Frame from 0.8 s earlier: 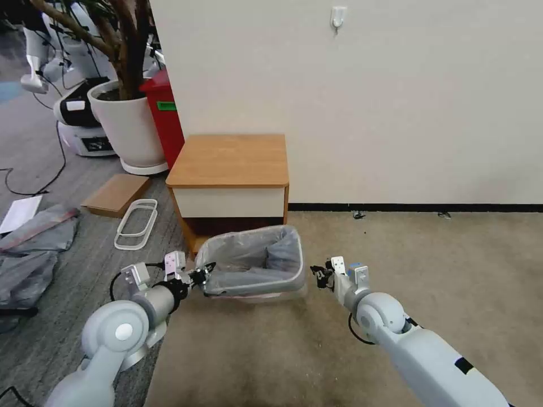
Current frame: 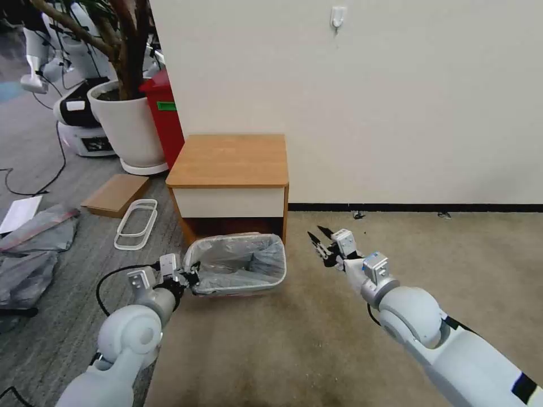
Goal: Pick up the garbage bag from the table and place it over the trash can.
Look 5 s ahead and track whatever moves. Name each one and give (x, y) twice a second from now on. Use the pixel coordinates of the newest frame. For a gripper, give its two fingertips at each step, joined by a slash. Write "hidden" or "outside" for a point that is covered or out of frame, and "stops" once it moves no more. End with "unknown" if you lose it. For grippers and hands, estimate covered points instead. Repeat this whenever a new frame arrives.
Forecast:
white trash can: (235, 265) (240, 270) (245, 274) (252, 275) (258, 278) (265, 280) (271, 281) stops
gray garbage bag: (235, 264) (240, 269) (245, 273) (252, 273) (258, 276) (265, 278) (271, 279) stops
robot's left gripper: (199, 263)/(199, 263) (198, 263)/(199, 263) (205, 262)/(206, 262) (212, 262)/(213, 262) (219, 265)/(219, 265) (223, 264)/(224, 264) (229, 267)/(230, 267) (233, 270)/(234, 270) (236, 270)/(236, 270) (234, 268)/(235, 268) (233, 274)/(234, 274)
robot's right gripper: (324, 229)/(312, 236) (266, 246)/(266, 247) (256, 269)/(256, 269) (256, 273)/(256, 273) (257, 272)/(257, 272) (261, 275)/(261, 275) (269, 279)/(269, 280) (272, 283)/(272, 284) (272, 285)/(272, 285) (267, 288)/(267, 289) (263, 282)/(263, 282)

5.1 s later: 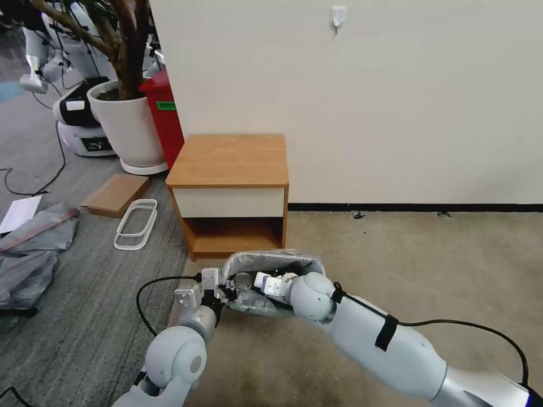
white trash can: (272, 283) (266, 282) (264, 280) (270, 287) (273, 296) (278, 299) stops
gray garbage bag: (272, 282) (266, 282) (264, 279) (269, 282) (272, 290) (277, 291) stops
robot's left gripper: (234, 274)/(234, 274) (227, 273)/(228, 272) (226, 273)/(226, 273) (232, 286)/(233, 286) (234, 296)/(235, 296) (227, 298)/(243, 292) (216, 282)/(246, 273) (138, 251)/(181, 250) (148, 269)/(189, 267) stops
robot's right gripper: (265, 281)/(265, 281) (266, 278)/(266, 278) (274, 260)/(274, 260) (326, 198)/(326, 198) (355, 201)/(333, 205) (367, 203)/(327, 211) (376, 203)/(334, 210) (419, 223)/(373, 226) (402, 253)/(362, 257) stops

